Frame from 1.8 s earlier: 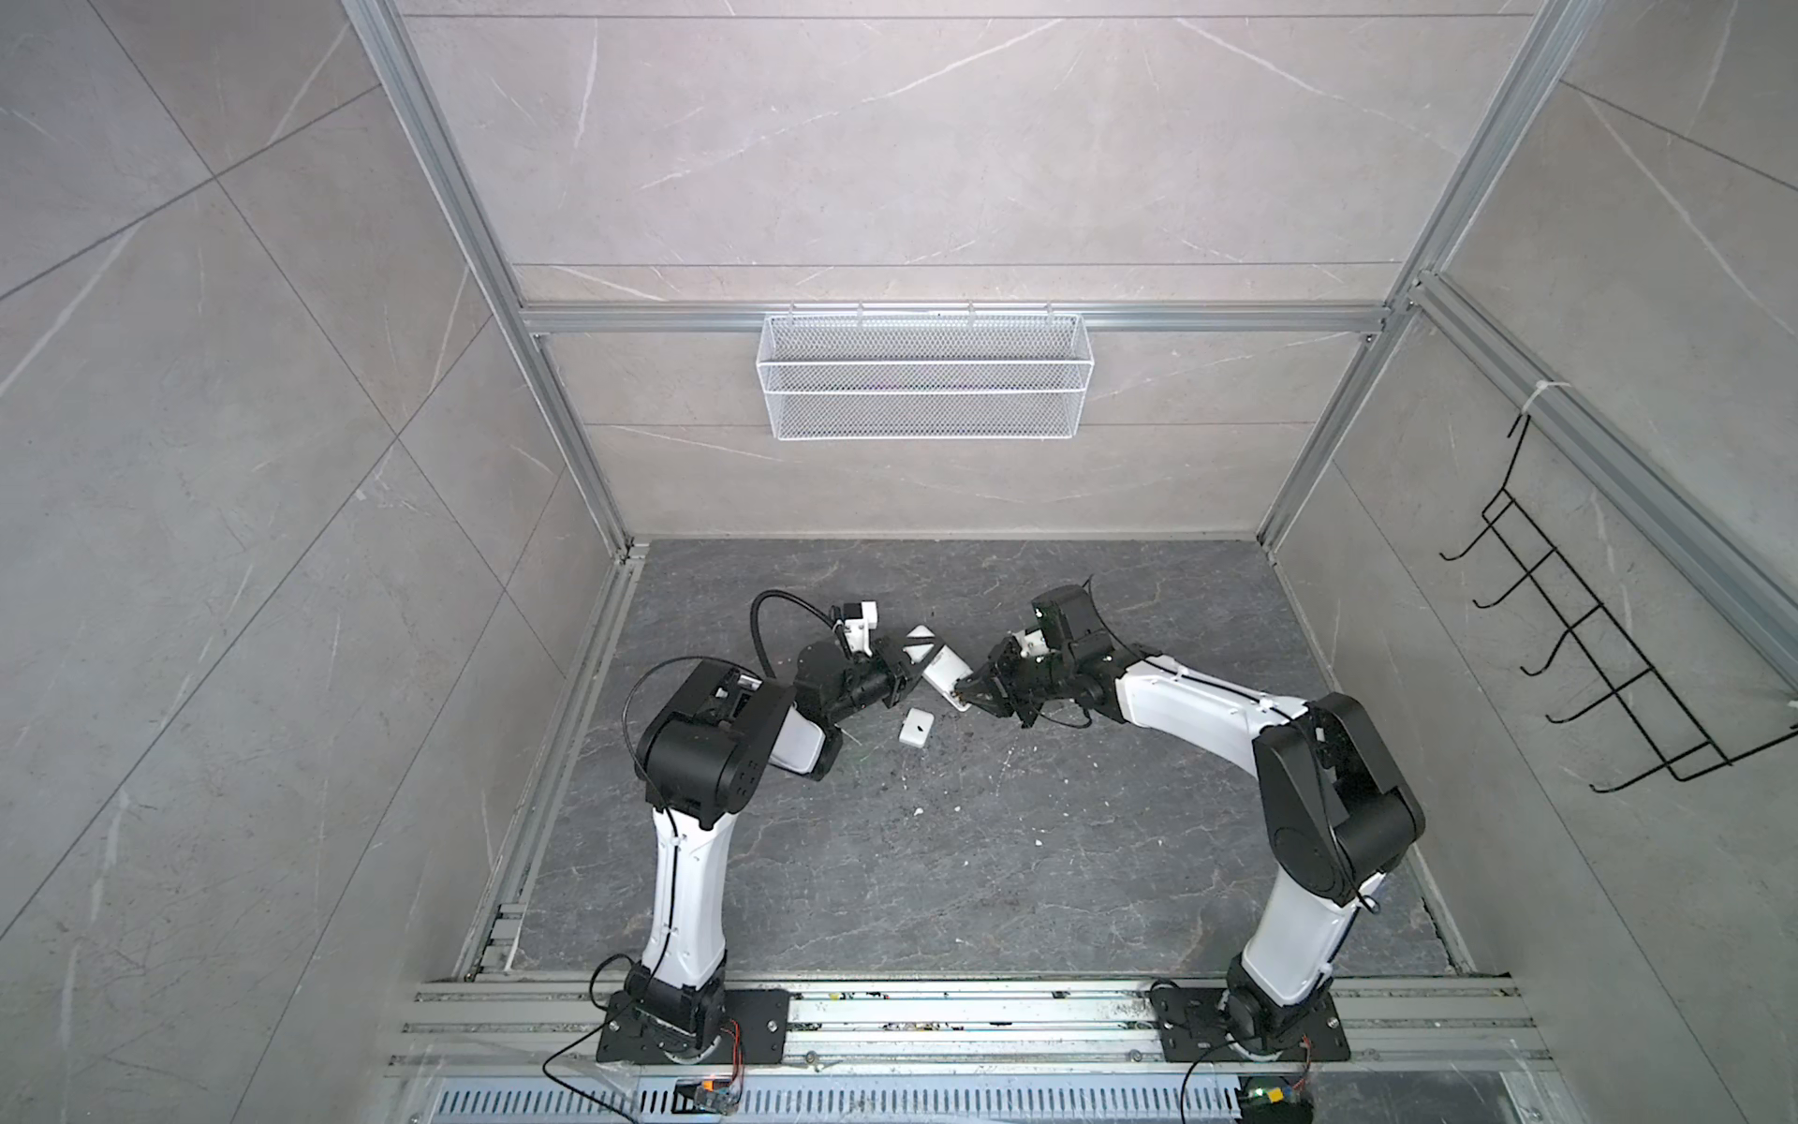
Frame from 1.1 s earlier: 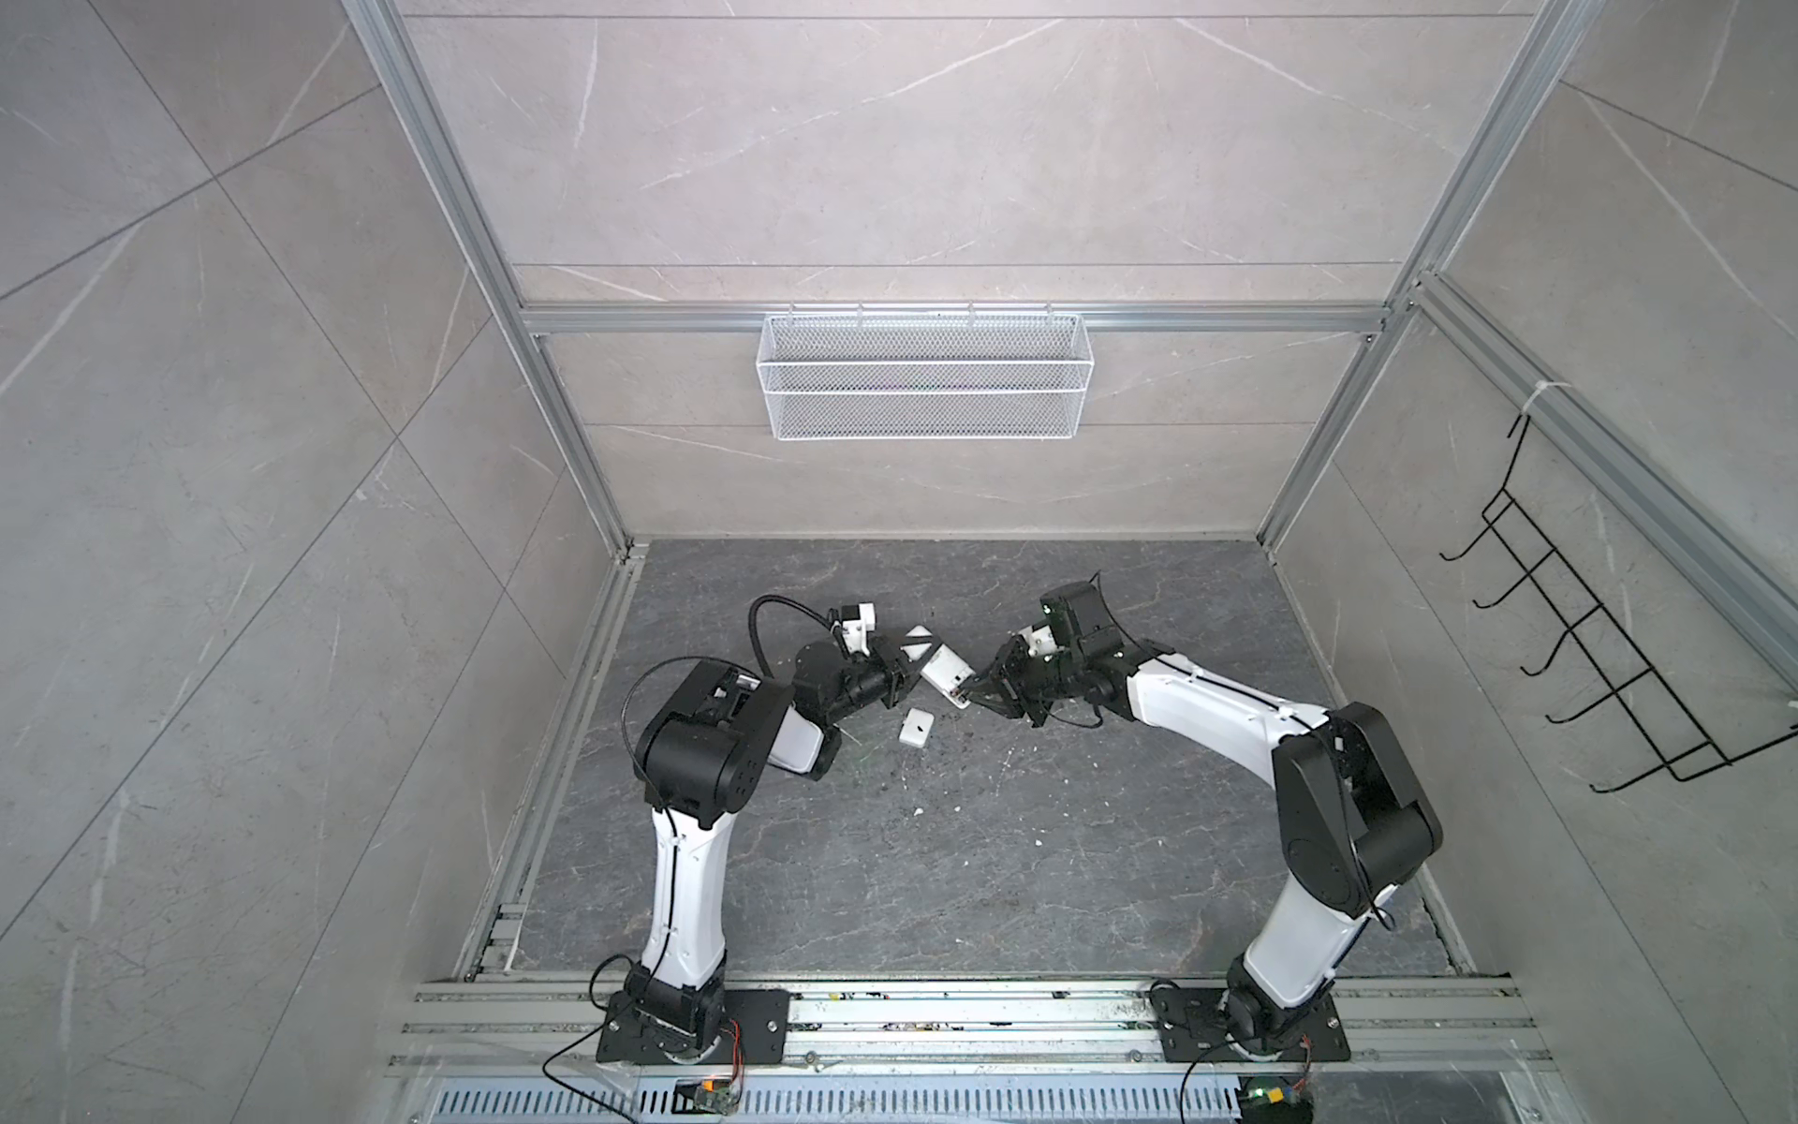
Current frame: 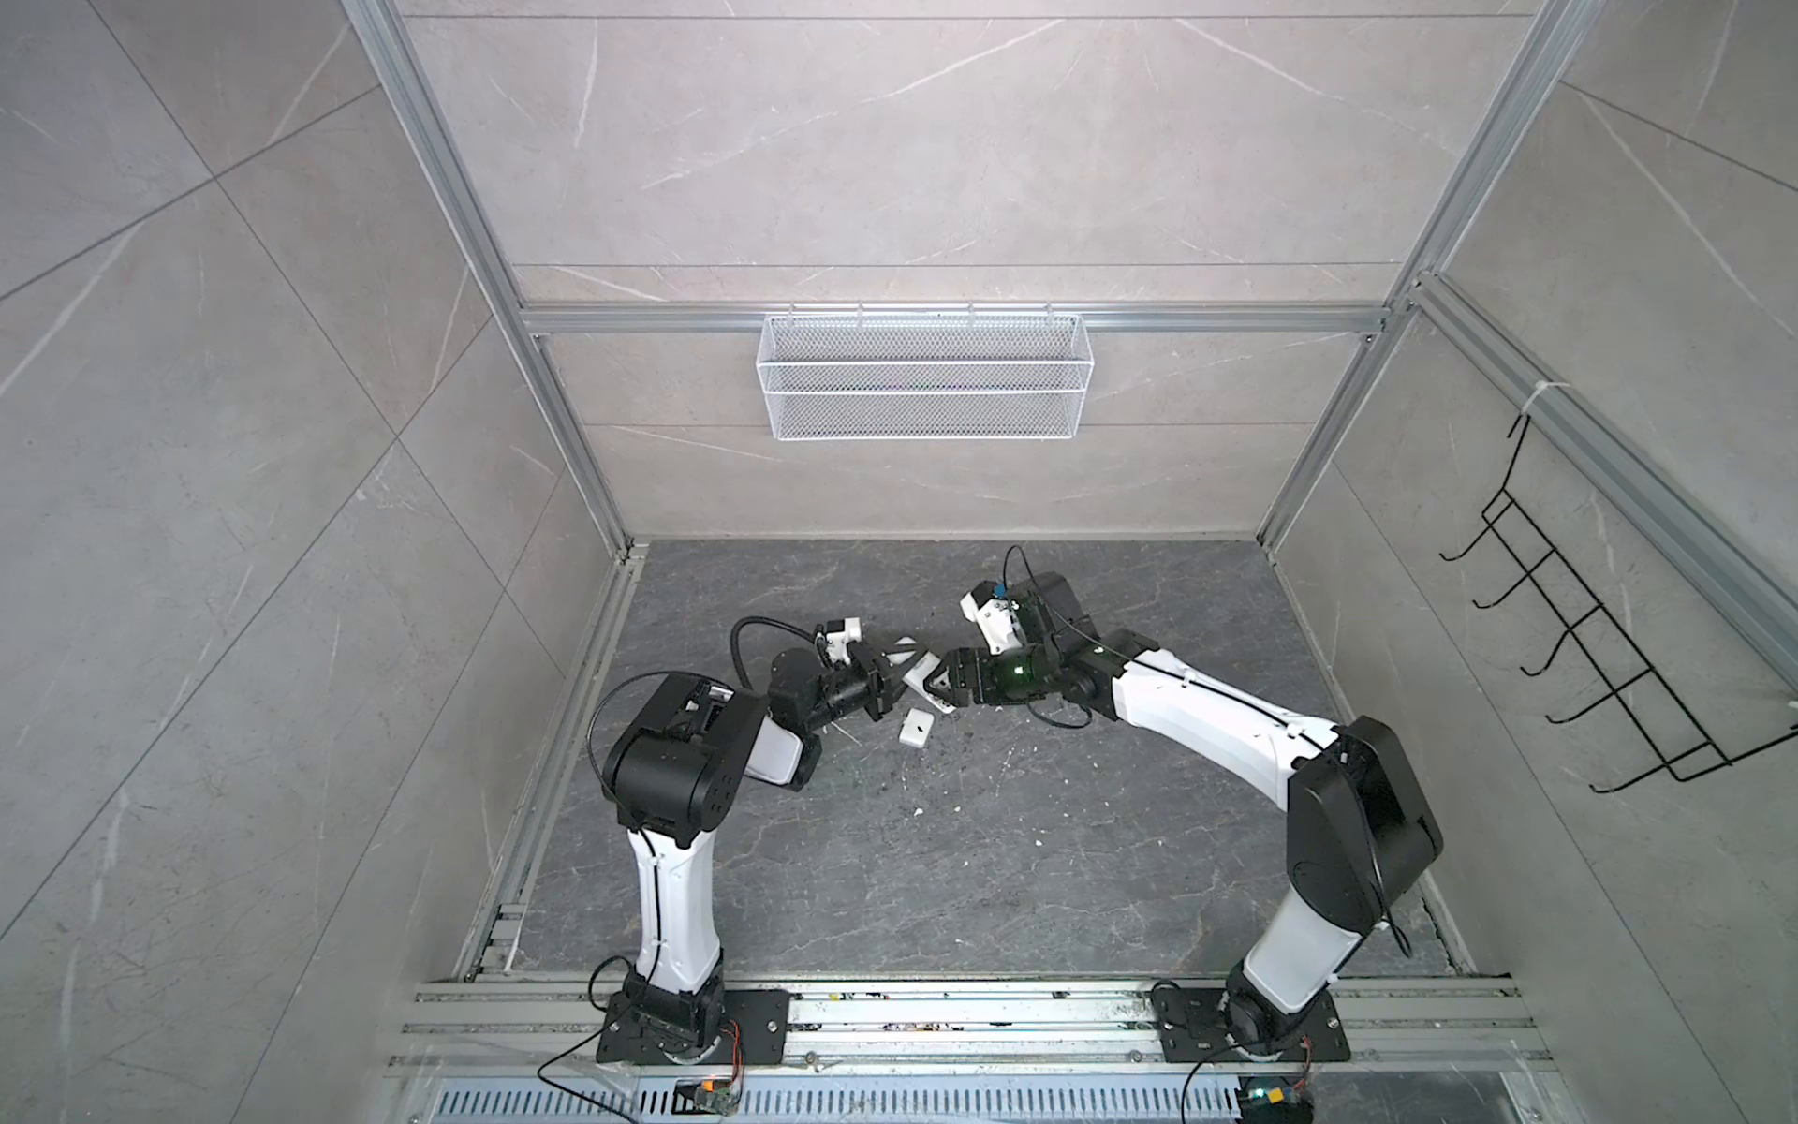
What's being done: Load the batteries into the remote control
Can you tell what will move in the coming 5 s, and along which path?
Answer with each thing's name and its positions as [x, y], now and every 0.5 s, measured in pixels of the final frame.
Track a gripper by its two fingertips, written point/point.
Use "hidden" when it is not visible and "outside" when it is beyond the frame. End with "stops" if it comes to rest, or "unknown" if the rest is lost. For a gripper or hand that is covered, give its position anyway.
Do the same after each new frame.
white remote control: [924, 677] [924, 677] [924, 677] [924, 675] [924, 674] [926, 670] [931, 655] [935, 641] stops
small dark battery: [944, 694] [944, 694] [944, 694] [944, 691] [944, 689] [946, 683] [952, 666] [958, 649] stops
robot's left gripper: [927, 657]/[926, 649] [926, 657]/[925, 649] [926, 656]/[926, 648] [926, 656]/[926, 648] [926, 656]/[926, 647] [925, 654]/[924, 646] [924, 640]/[924, 632] [927, 622]/[926, 615] stops
robot's right gripper: [925, 685]/[966, 685] [925, 686]/[963, 684] [926, 685]/[961, 683] [928, 685]/[959, 683] [932, 684]/[958, 683] [933, 680]/[958, 680] [962, 652]/[981, 681] stops

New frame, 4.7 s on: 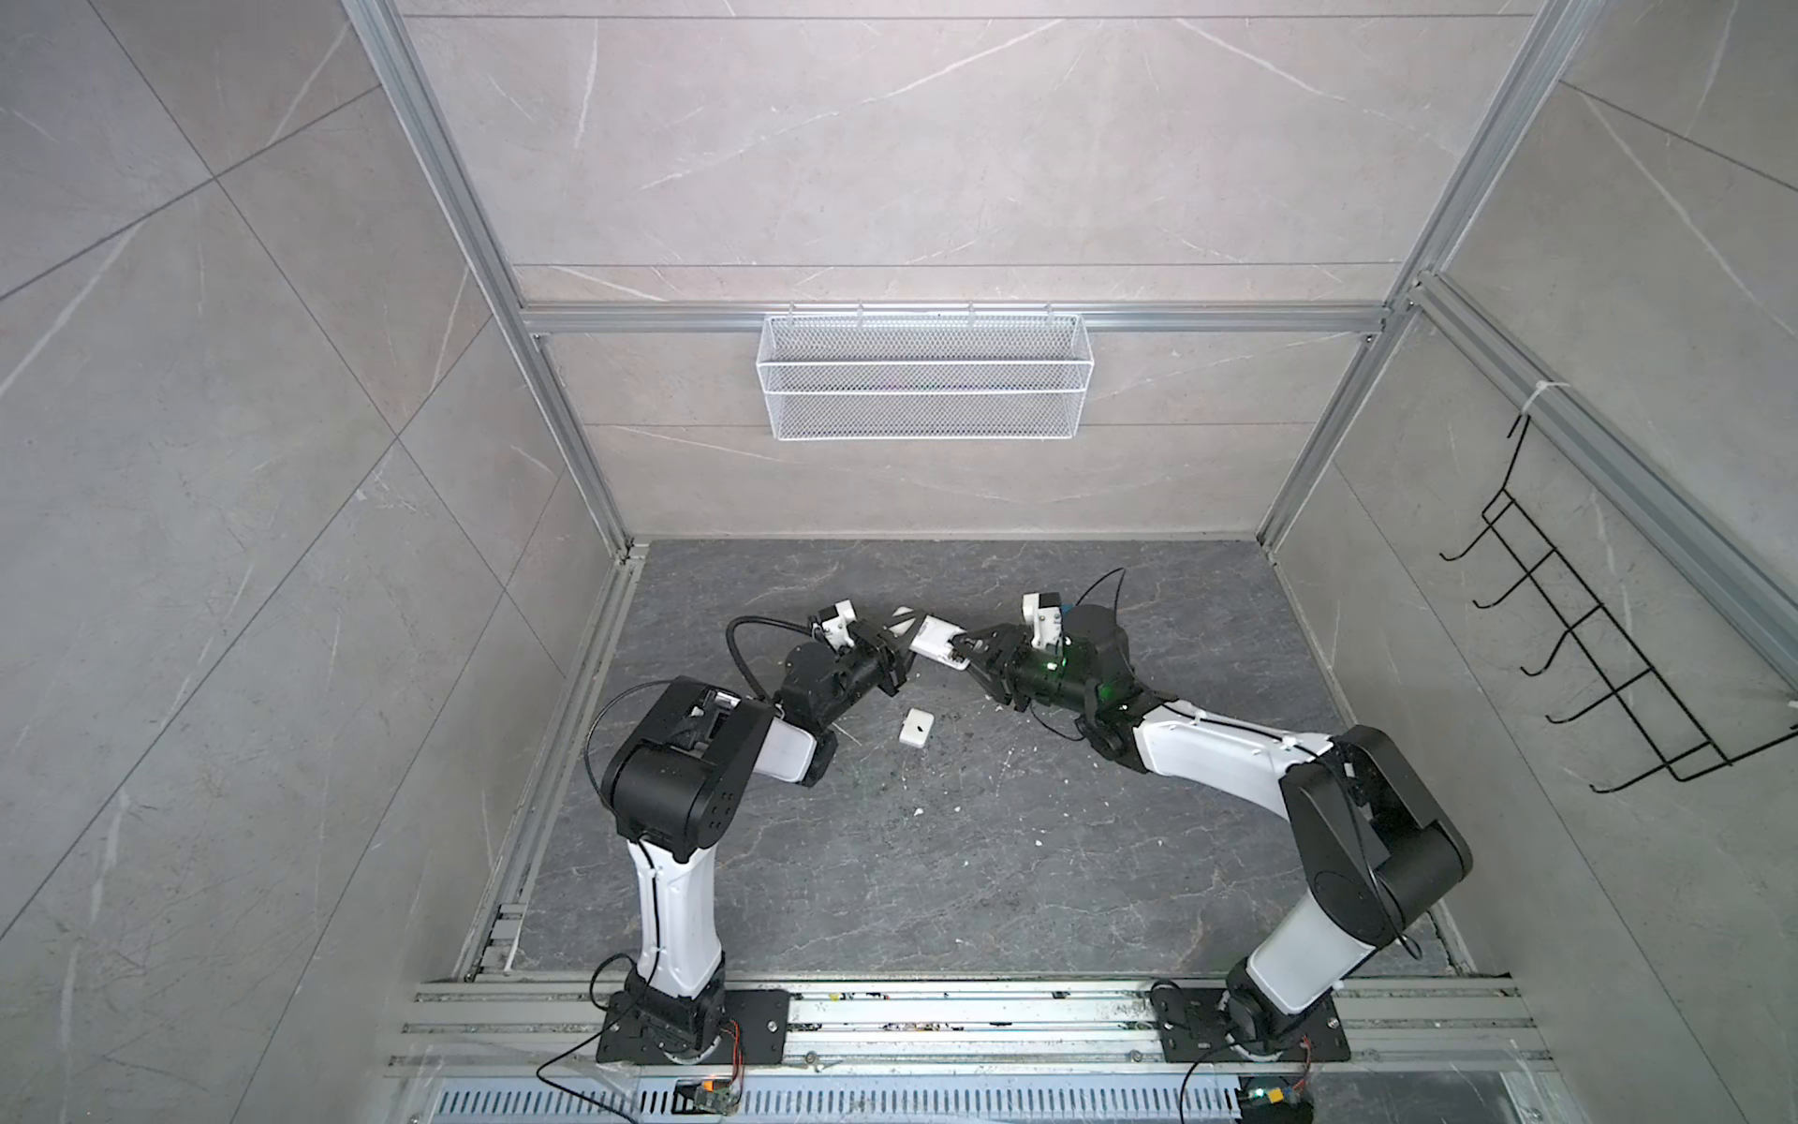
white remote control: [935, 641] [935, 638] [893, 638] [833, 690] [820, 711] stops
small dark battery: [961, 649] [961, 646] [919, 649] [859, 703] [843, 728] stops
robot's left gripper: [928, 622]/[926, 615] [929, 621]/[927, 613] [906, 619]/[904, 611] [810, 669]/[810, 662] [810, 697]/[813, 691] stops
robot's right gripper: [952, 640]/[960, 658] [956, 642]/[958, 647] [954, 645]/[973, 664] [920, 716]/[954, 708] [925, 718]/[961, 705] [915, 727]/[947, 721] [915, 731]/[940, 727] [916, 726]/[933, 723] stops

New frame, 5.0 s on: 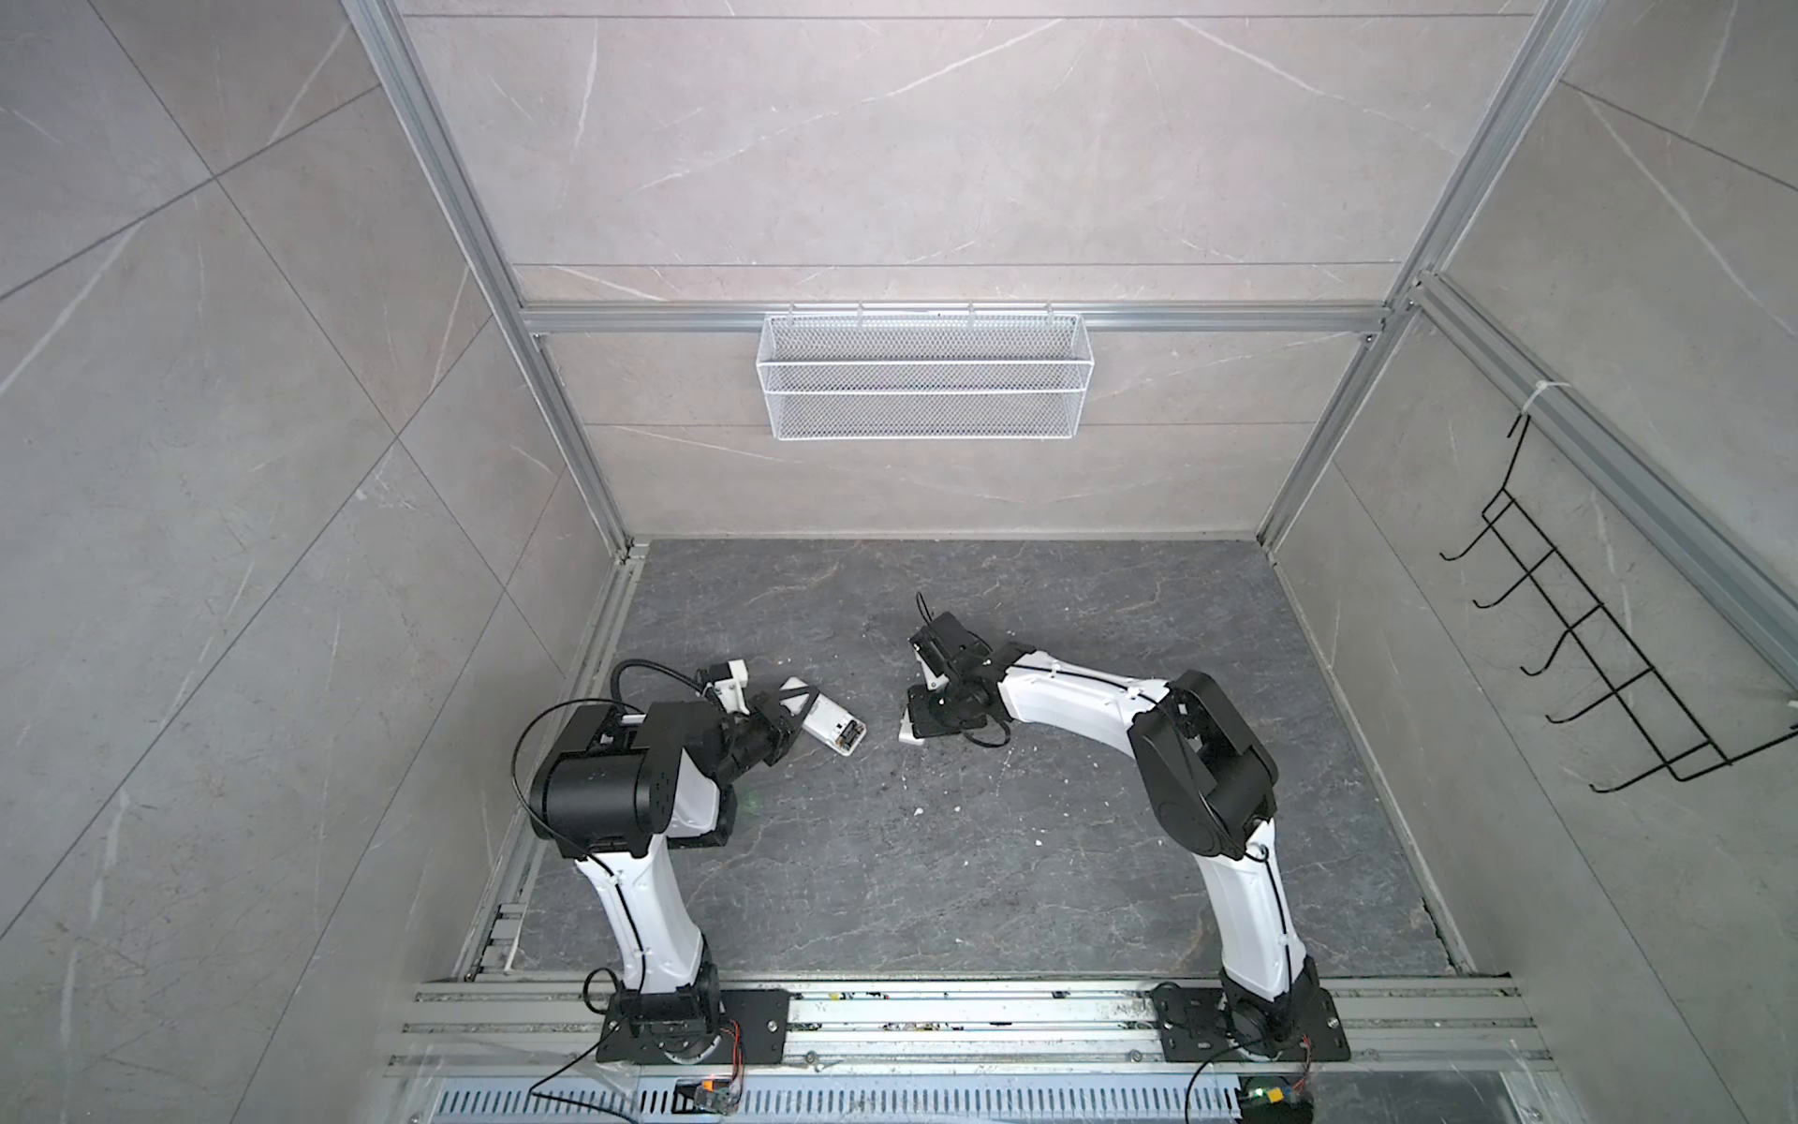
white remote control: [823, 717] [823, 717] [823, 717] [825, 717] [826, 717] [831, 712] [845, 713] [852, 713] [873, 709] [909, 714] [950, 722]
small dark battery: [848, 733] [848, 733] [848, 733] [848, 733] [848, 733] [856, 731] [868, 733] [875, 733] [893, 731] [925, 740] [960, 752]
robot's left gripper: [815, 698]/[817, 692] [815, 697]/[817, 691] [815, 697]/[817, 691] [817, 697]/[819, 691] [817, 697]/[819, 692] [823, 695]/[825, 689] [841, 697]/[842, 691] [843, 696]/[845, 690] [859, 692]/[861, 687] [951, 689]/[954, 686] [968, 713]/[971, 711]
robot's right gripper: [920, 722]/[923, 722] [913, 712]/[937, 705] [895, 732]/[933, 705] [900, 744]/[935, 713] [905, 718]/[937, 697] [906, 726]/[945, 706] [912, 728]/[944, 712] [911, 730]/[945, 711] [940, 741]/[970, 727] [1025, 765]/[1059, 759] [1028, 778]/[1063, 774]

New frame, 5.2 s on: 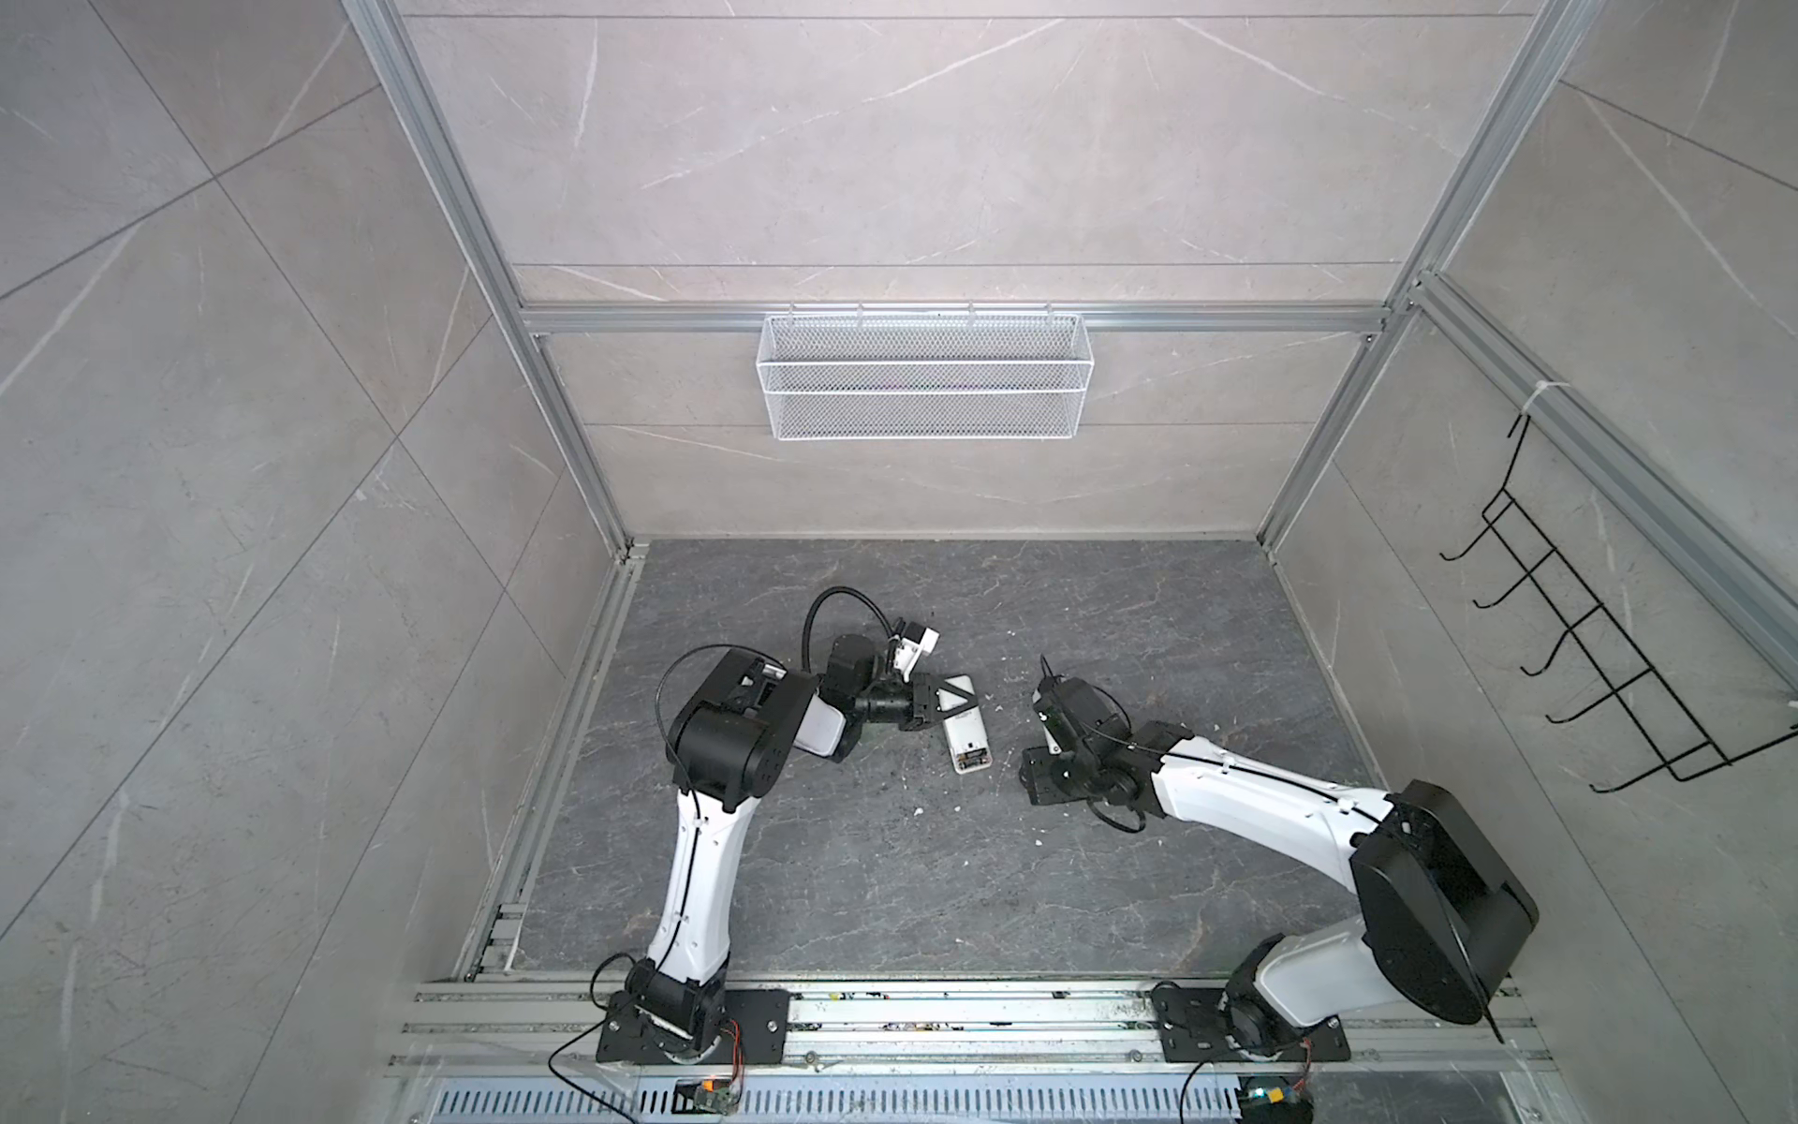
robot's right gripper: [1023, 777]/[1057, 772] [992, 782]/[1026, 775] [984, 778]/[1017, 771] [978, 771]/[1012, 764] [977, 771]/[1010, 766] [979, 774]/[1012, 769] [980, 778]/[1014, 771] [979, 774]/[1015, 767] [978, 774]/[1019, 766] [976, 776]/[1024, 766] [980, 759]/[1031, 753]

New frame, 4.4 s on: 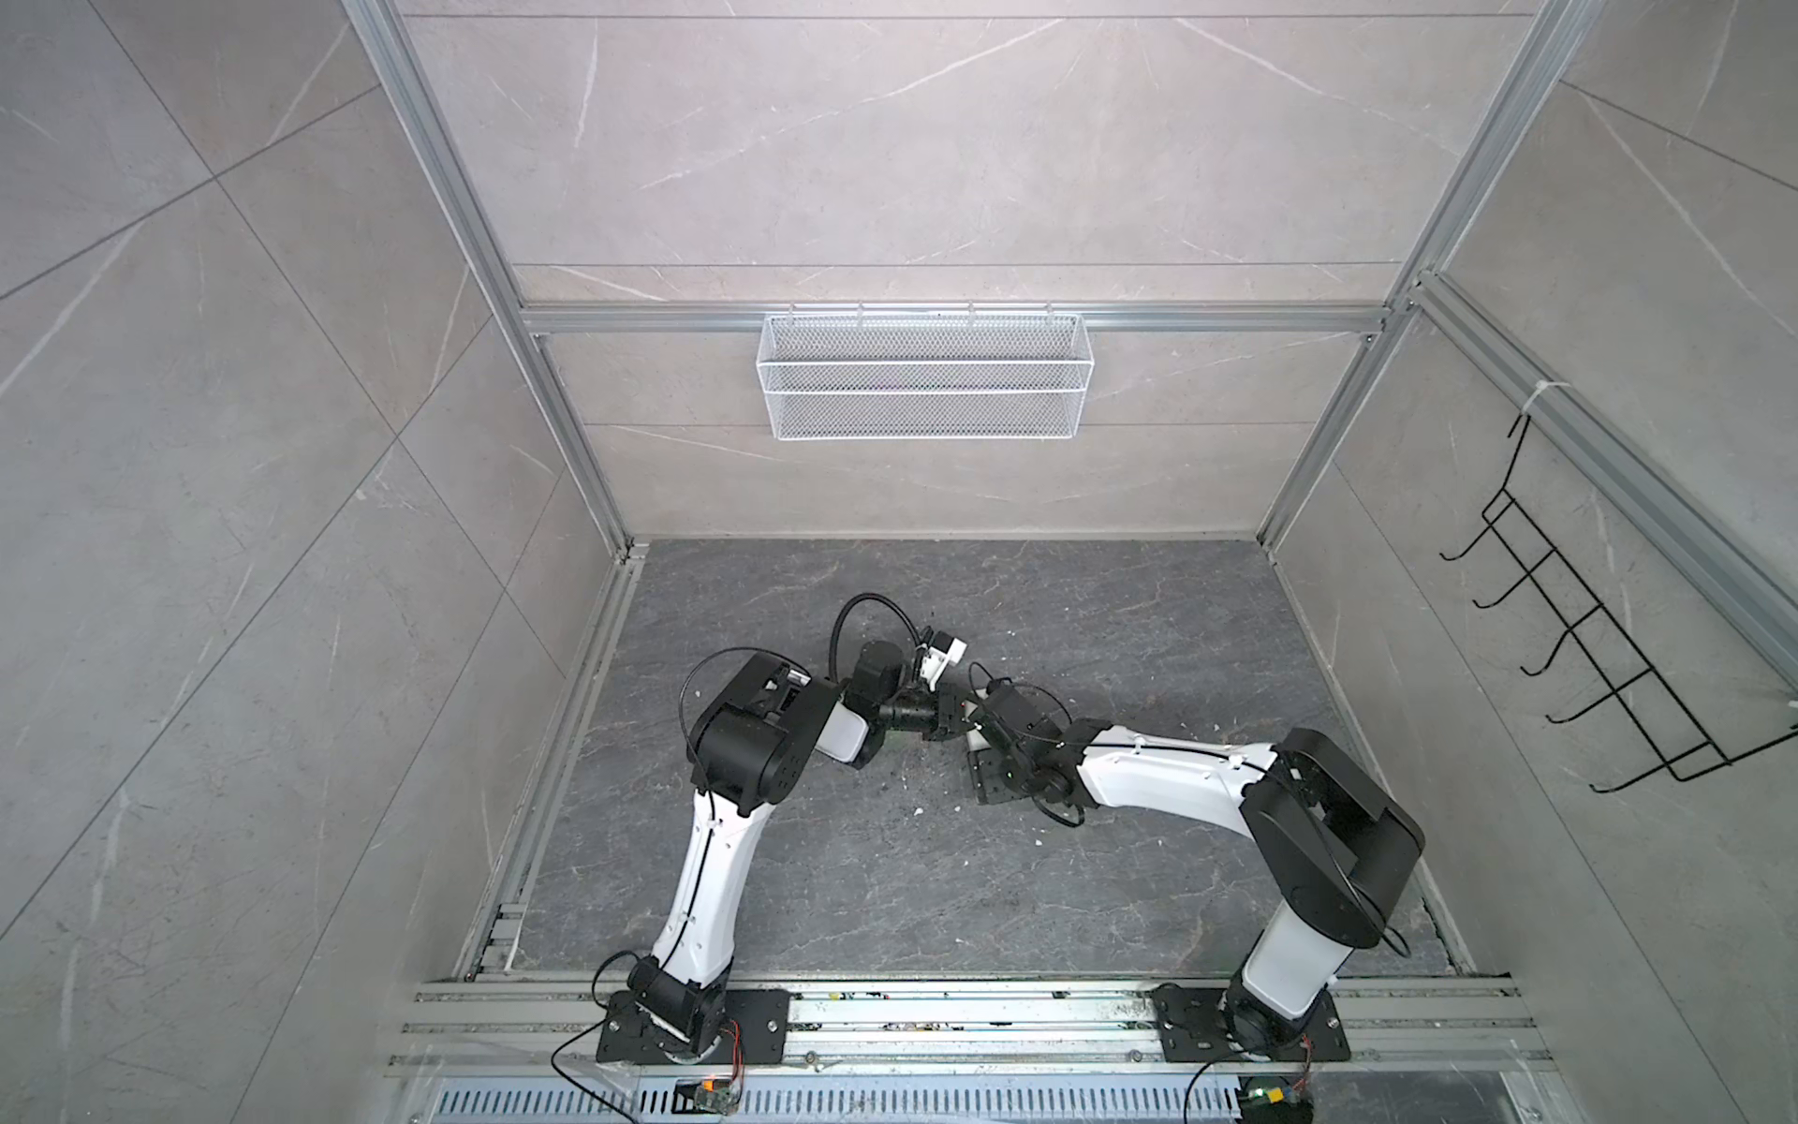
robot's right gripper: [976, 775]/[1023, 765] [977, 764]/[1028, 755] [1013, 794]/[1050, 812] [1002, 781]/[1032, 805] [994, 773]/[1023, 797] [982, 767]/[998, 785] [975, 773]/[987, 785] [995, 774]/[1012, 791] [994, 763]/[1004, 774] [994, 753]/[1005, 762] [988, 741]/[1002, 750]

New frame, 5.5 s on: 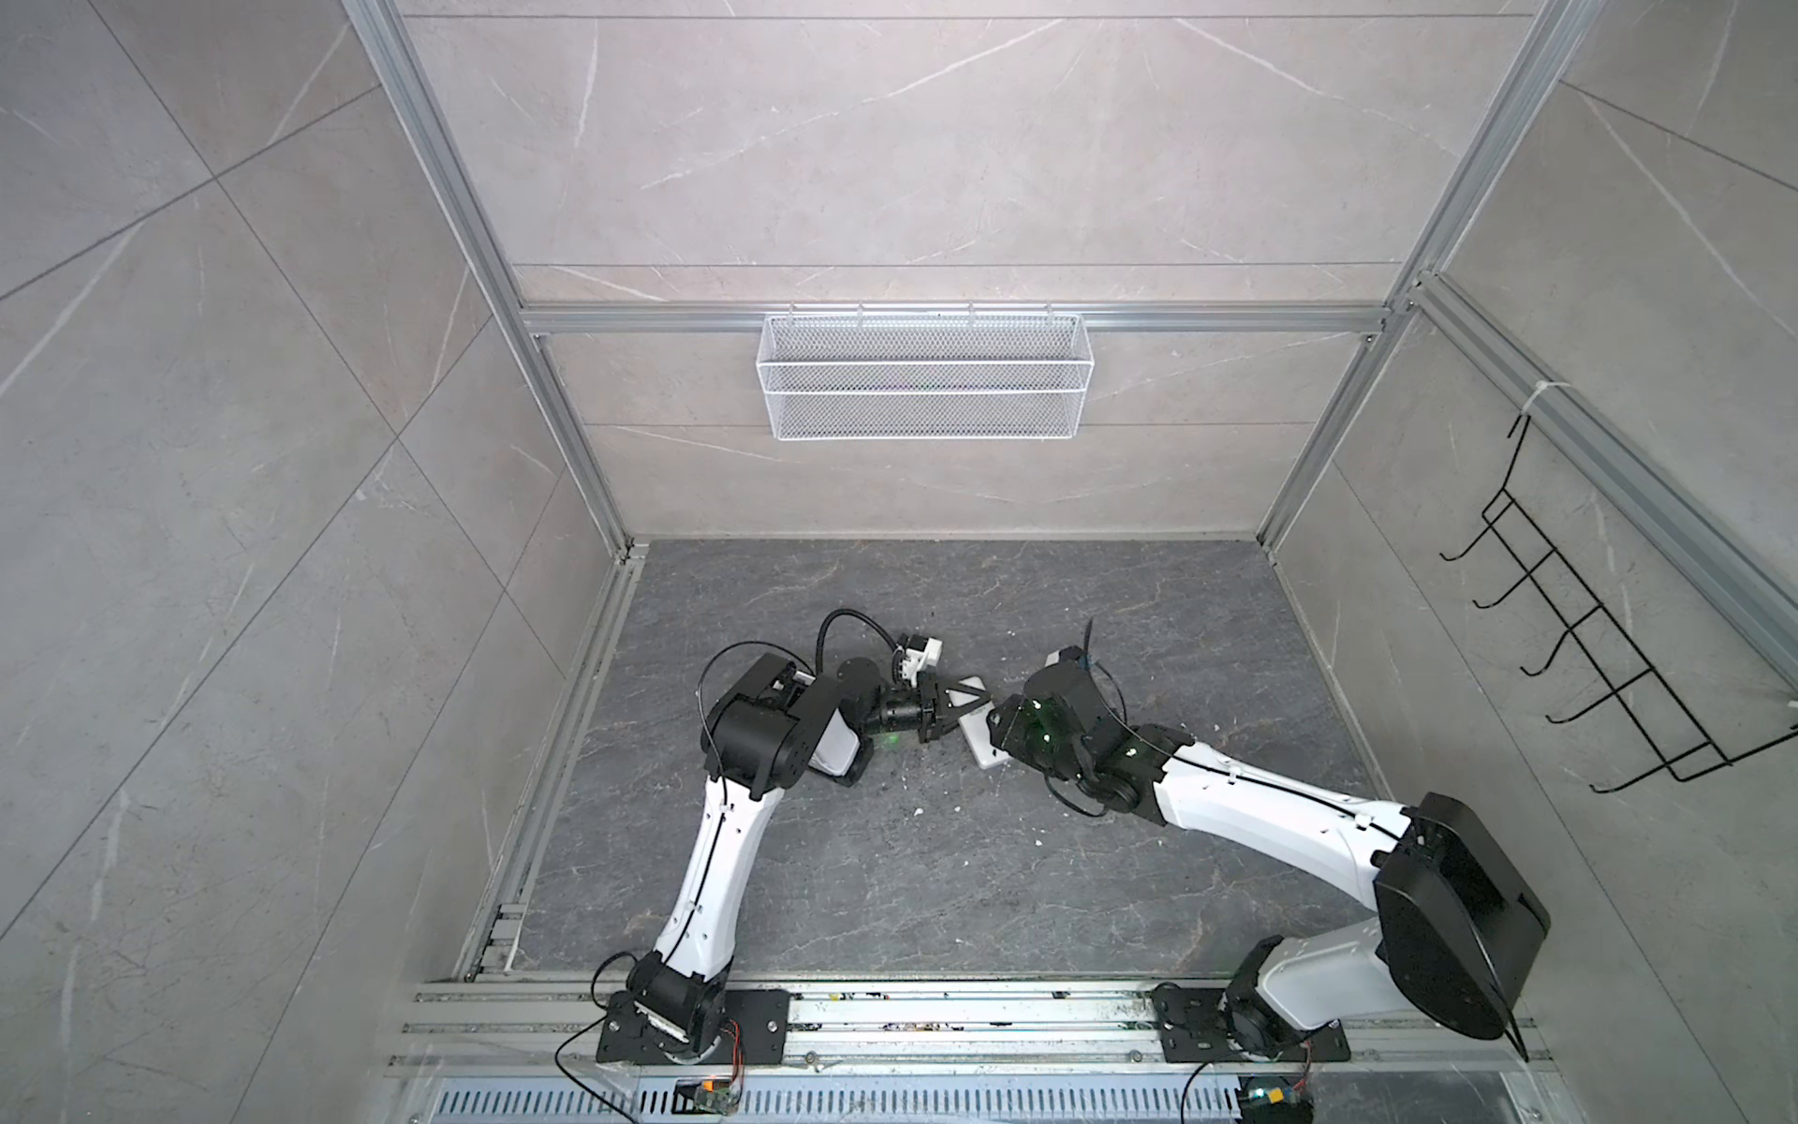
robot's right gripper: [988, 716]/[1017, 732] [999, 748]/[1020, 772] [992, 748]/[1006, 767] [989, 747]/[999, 761] [991, 751]/[992, 753] stops

